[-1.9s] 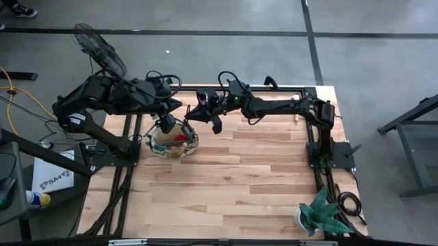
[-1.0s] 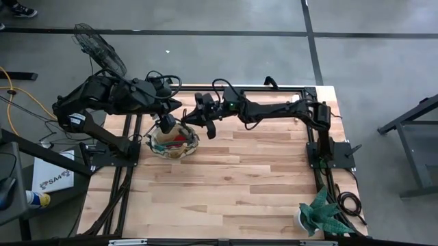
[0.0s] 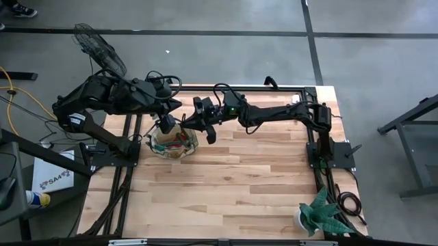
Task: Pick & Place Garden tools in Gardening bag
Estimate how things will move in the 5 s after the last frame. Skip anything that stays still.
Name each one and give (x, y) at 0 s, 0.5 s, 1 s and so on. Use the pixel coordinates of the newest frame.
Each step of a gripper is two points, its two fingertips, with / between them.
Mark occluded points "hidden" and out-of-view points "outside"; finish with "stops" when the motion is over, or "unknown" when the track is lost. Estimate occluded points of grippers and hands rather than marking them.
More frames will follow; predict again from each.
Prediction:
dark pruning shears: (183, 132) (193, 131) (203, 129) (214, 125) (216, 124) (219, 131) stops
robot's left gripper: (181, 104)/(182, 104) (185, 106)/(185, 106) (189, 103)/(189, 104) (198, 105)/(198, 106) (206, 115)/(207, 116) (208, 114)/(208, 115) (212, 115)/(212, 116) (214, 111)/(215, 116) (219, 104)/(221, 117) (219, 105)/(221, 117) (216, 106)/(218, 115)
robot's right gripper: (181, 125)/(181, 125) (184, 125)/(184, 125) (199, 117)/(199, 117) (214, 115)/(214, 115) (217, 115)/(217, 115) (216, 115)/(216, 115) stops

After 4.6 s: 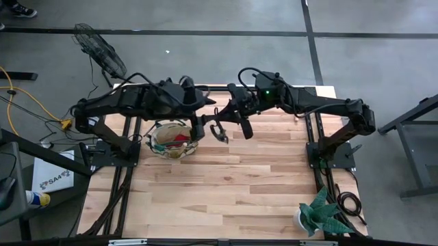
dark pruning shears: (219, 128) (217, 128) (216, 128) (216, 128) (216, 127) (216, 127) (215, 125) (212, 121) stops
robot's left gripper: (217, 103)/(220, 116) (216, 106)/(218, 114) (220, 108)/(222, 116) (222, 112)/(222, 113) (221, 113)/(221, 113) (221, 112)/(221, 112) (218, 104)/(218, 104) (220, 101)/(220, 101) (220, 102)/(220, 102) (220, 103)/(220, 103) (218, 105)/(218, 106)
robot's right gripper: (214, 118)/(214, 118) (214, 117)/(214, 117) (214, 117)/(214, 117) (214, 117)/(214, 117) (214, 118)/(214, 118) (215, 119)/(214, 115) (218, 131)/(217, 122) (208, 128)/(210, 118) (202, 123)/(205, 115) (204, 120)/(205, 118) (205, 124)/(205, 122)

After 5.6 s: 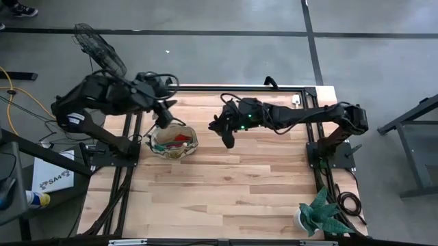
dark pruning shears: (216, 125) (209, 127) (203, 129) (200, 127) (196, 129) (194, 132) (192, 133) stops
robot's left gripper: (173, 94)/(178, 101) (166, 101)/(171, 108) (170, 114)/(174, 121) stops
robot's right gripper: (209, 127)/(209, 126) (209, 126)/(208, 125) (199, 130)/(198, 129) (198, 130)/(197, 128) (193, 131)/(192, 130) (192, 137)/(192, 136) (190, 138)/(189, 136) (189, 138)/(189, 137) (188, 137)/(187, 135) (188, 139)/(187, 137) (189, 142)/(186, 133)

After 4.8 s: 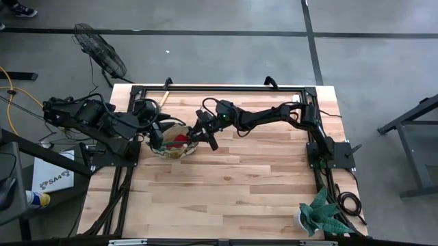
robot's left gripper: (171, 117)/(175, 123) (172, 117)/(175, 124) (172, 118)/(175, 124) (172, 118)/(175, 124) (171, 117)/(174, 124) (164, 114)/(168, 121) (164, 114)/(168, 120) (153, 115)/(160, 118) (160, 117)/(166, 120) (170, 121)/(173, 127) (171, 125)/(173, 130)
robot's right gripper: (188, 140)/(187, 136) (189, 140)/(186, 129) (192, 139)/(189, 128) (199, 134)/(199, 122) (208, 125)/(211, 114) (206, 141)/(206, 129) (198, 142)/(198, 130) (210, 143)/(214, 135) (217, 144)/(221, 136) (221, 146)/(224, 138) (221, 146)/(225, 138)

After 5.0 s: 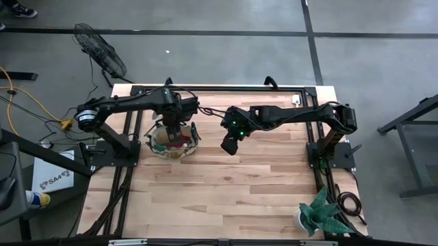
green and cream gardening bag: (172, 140) (174, 140) (187, 141) (204, 138) (216, 132) (221, 131) stops
dark pruning shears: (194, 131) (196, 131) (206, 141) (220, 141) (235, 138) (239, 137) (239, 138) (240, 138) (240, 138) hidden hidden
robot's left gripper: (171, 125)/(173, 130) (177, 129)/(177, 129) (196, 131)/(196, 131) (218, 130)/(218, 130) (224, 125)/(224, 125) (226, 125)/(226, 125) stops
robot's right gripper: (221, 146)/(225, 138) (232, 147)/(236, 140) (250, 140)/(255, 132) (258, 134)/(264, 126) (255, 130)/(261, 122) (242, 136)/(249, 130) (240, 148)/(248, 147) (239, 149)/(246, 151) (230, 152)/(235, 156) (229, 136)/(234, 140) (230, 135)/(233, 137)

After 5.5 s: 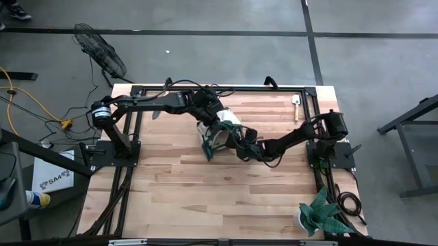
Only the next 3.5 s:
green and cream gardening bag: (220, 132) (224, 133) (230, 132) (234, 128) (232, 130) (227, 134) (224, 136) (223, 140)
robot's left gripper: (225, 129)/(225, 130) (220, 121)/(221, 127) (203, 106)/(206, 116) (202, 107)/(205, 117) stops
robot's right gripper: (229, 138)/(230, 138) (232, 136)/(233, 136) (240, 131)/(241, 131) (242, 126)/(243, 125) (241, 126)/(243, 125) (234, 129)/(236, 128) (231, 129)/(232, 127) (231, 134)/(231, 132)

